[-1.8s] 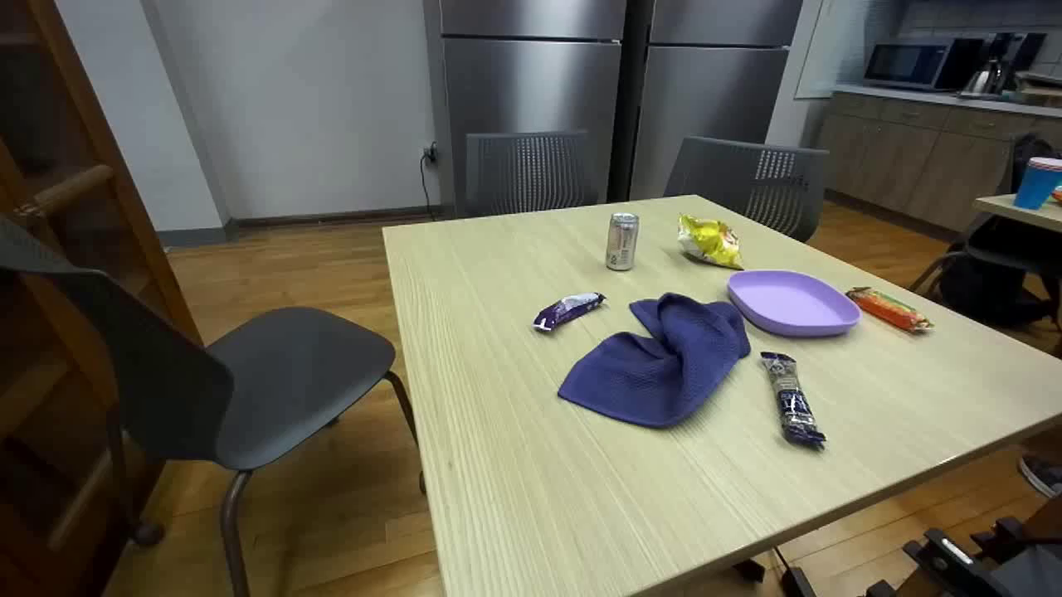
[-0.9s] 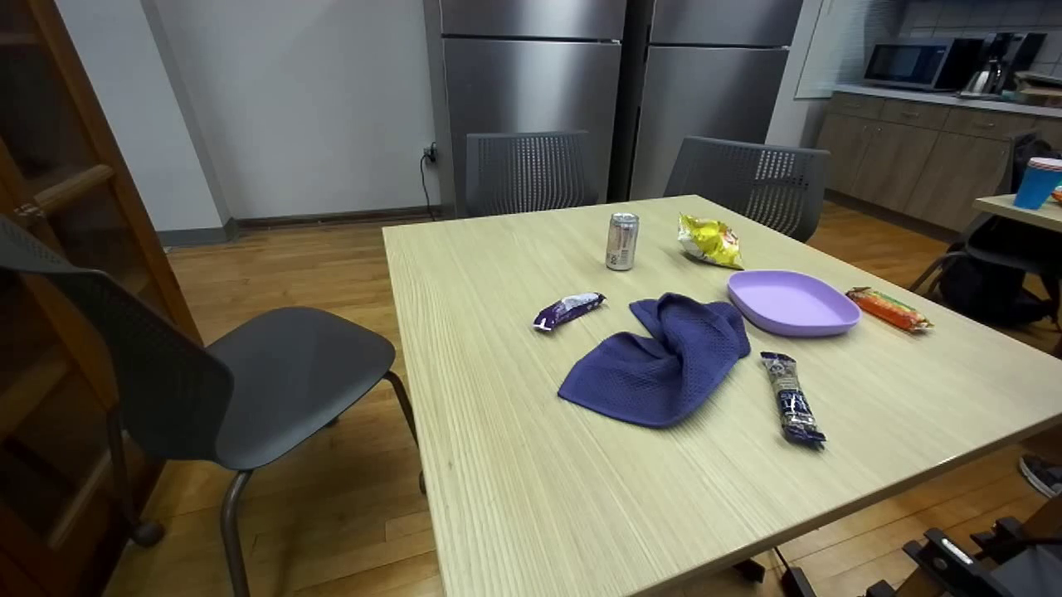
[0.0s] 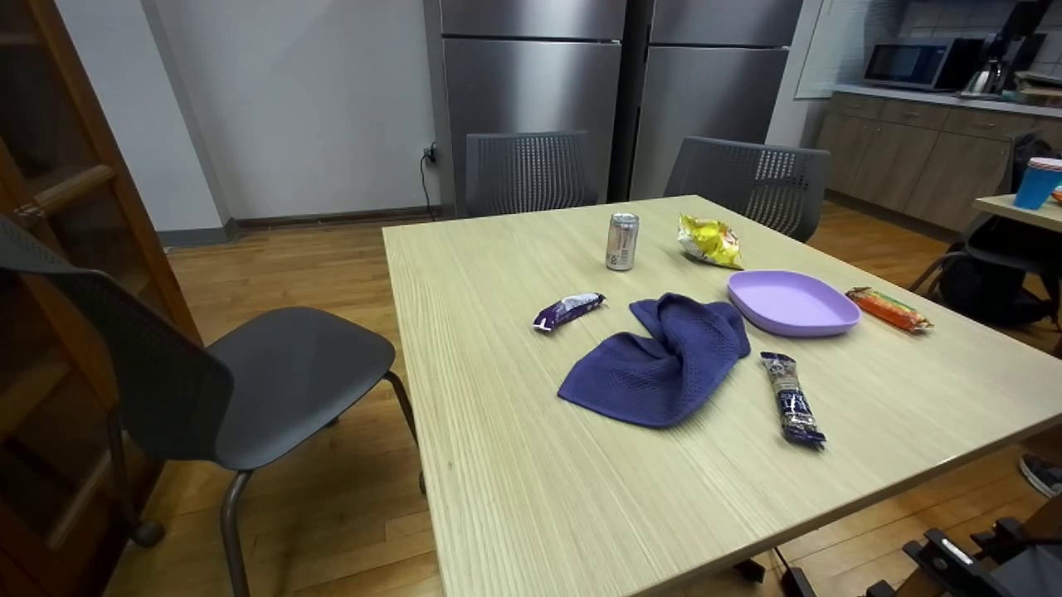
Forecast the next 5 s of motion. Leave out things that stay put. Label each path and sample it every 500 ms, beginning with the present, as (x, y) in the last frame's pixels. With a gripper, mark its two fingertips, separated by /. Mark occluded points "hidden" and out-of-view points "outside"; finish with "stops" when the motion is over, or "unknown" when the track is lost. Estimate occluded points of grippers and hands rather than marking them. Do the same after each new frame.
gripper: outside/(1022, 35) (1005, 59)/(937, 60) (908, 68)/(844, 70) (852, 63)/(789, 65) (853, 56)/(789, 58) (852, 59)/(789, 61) (821, 92)/(759, 94) (756, 127)/(696, 127) (705, 143)/(643, 139) (664, 173)/(602, 166) (628, 207)/(569, 197)

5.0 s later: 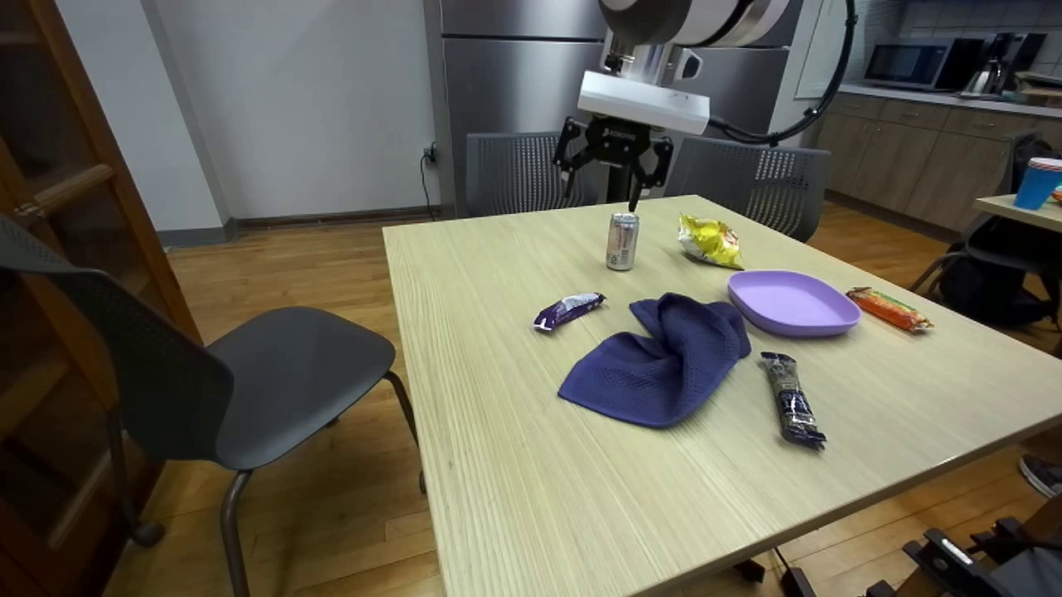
purple snack bar: (568, 310) (568, 310) (568, 310) (568, 310) (568, 310) (568, 310) (566, 310) (561, 308) (558, 288) (563, 259) (599, 248)
gripper: (628, 207)/(569, 197) (611, 226)/(555, 213) (606, 253)/(552, 238) (601, 285)/(550, 267) (595, 301)/(547, 282) (593, 305)/(546, 286) (592, 310)/(545, 291) (577, 309)/(554, 300) (566, 297)/(559, 294) (567, 258)/(560, 255) (601, 247)/(594, 244)

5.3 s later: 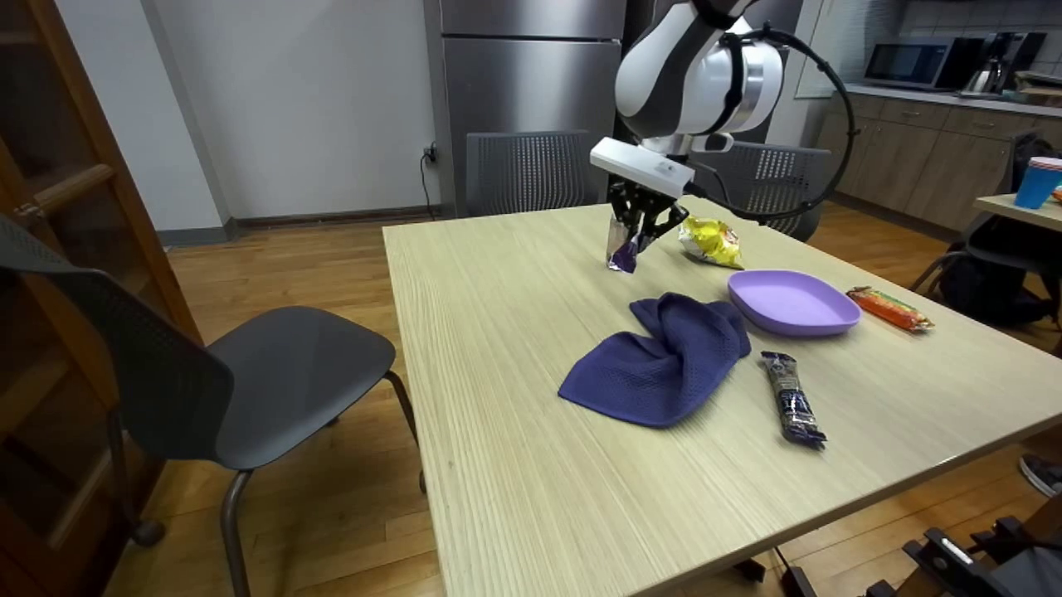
purple snack bar: (629, 247) (672, 251) (715, 255) (746, 263) (763, 277) (776, 289) (770, 294) (760, 295) (752, 295) stops
gripper: (639, 251)/(631, 248) (690, 255)/(682, 252) (719, 257)/(710, 255) (746, 261)/(737, 260) (761, 276)/(752, 275) (776, 290)/(766, 290) (770, 295)/(761, 295) (757, 291)/(748, 291) (756, 292)/(739, 292) (771, 287)/(725, 288) (780, 267)/(728, 268)

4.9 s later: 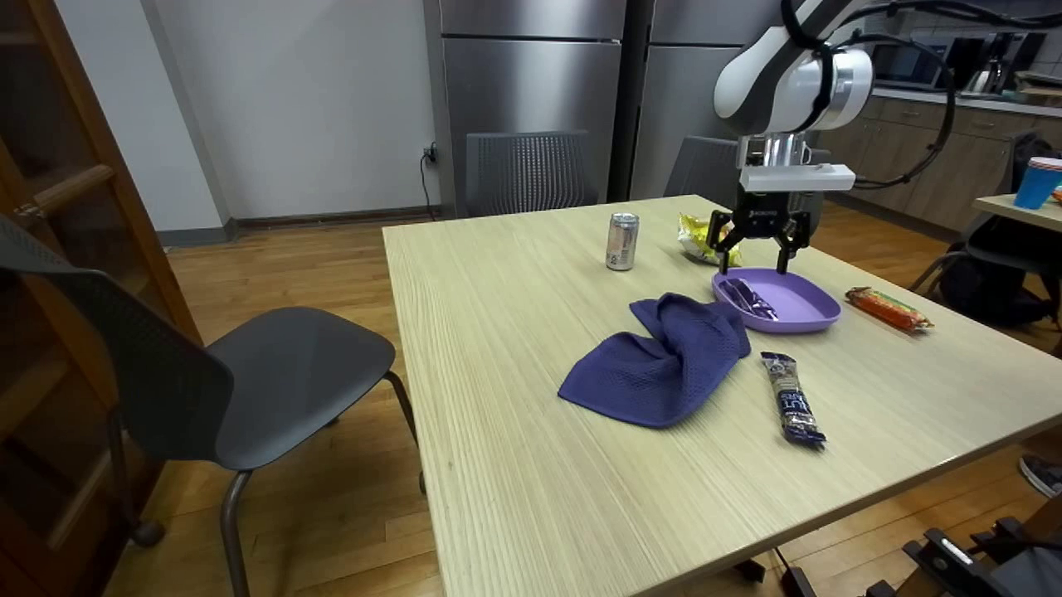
gripper: (779, 272)/(726, 274) (789, 257)/(736, 258) (815, 253)/(759, 252) (814, 256)/(759, 255) (815, 257)/(759, 256) (828, 254)/(773, 254) (855, 258)/(801, 259) (884, 269)/(833, 272) (896, 280)/(851, 289) (899, 289)/(857, 299) (901, 294)/(859, 305)

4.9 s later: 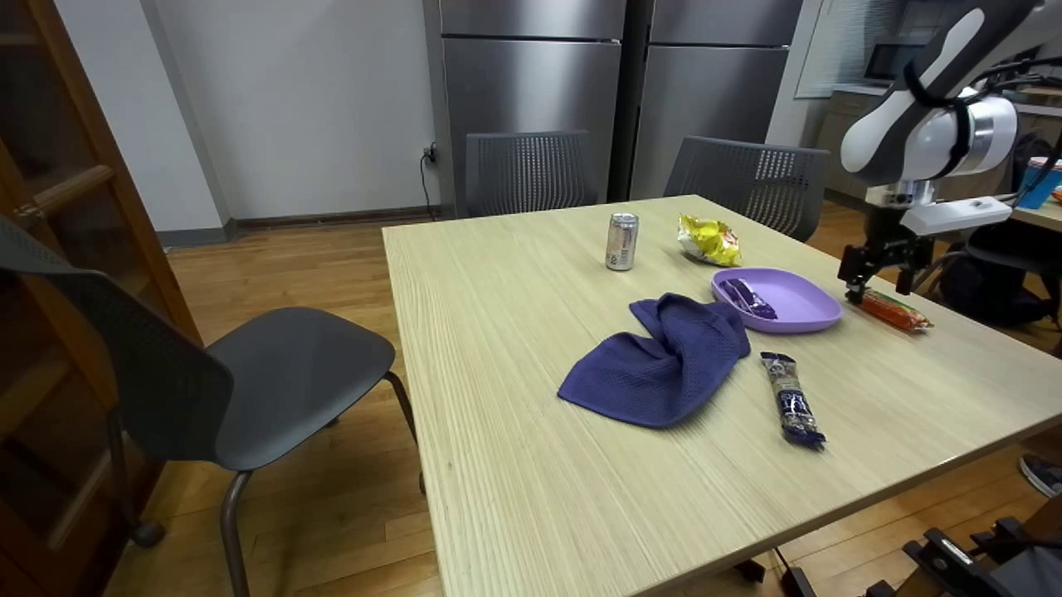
orange snack bar: (888, 308) (888, 308) (888, 308) (885, 302) (872, 286) (853, 274) (828, 271) (802, 273) (783, 278) (775, 282) (771, 285)
gripper: (900, 293)/(859, 304) (901, 297)/(862, 307) (892, 305)/(873, 309) (891, 300)/(872, 305) (877, 281)/(859, 286) (858, 270)/(840, 274) (832, 266)/(816, 271) (804, 270)/(788, 275) (783, 273)/(768, 279) (778, 277)/(763, 282) (775, 280)/(759, 285)

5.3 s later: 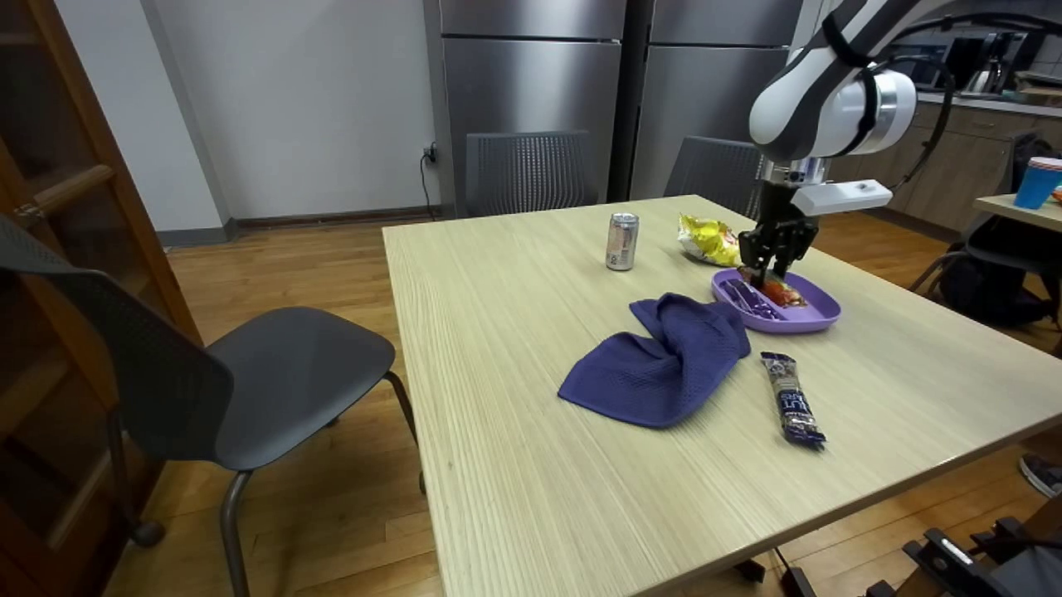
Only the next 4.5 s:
gripper: (775, 283)/(758, 287) (774, 292)/(755, 295) (782, 291)/(752, 296) (795, 283)/(750, 290) (799, 275)/(754, 282) (807, 270)/(760, 276) (820, 275)/(768, 278) (830, 287)/(773, 288) (840, 310)/(778, 310) (849, 331)/(782, 330)

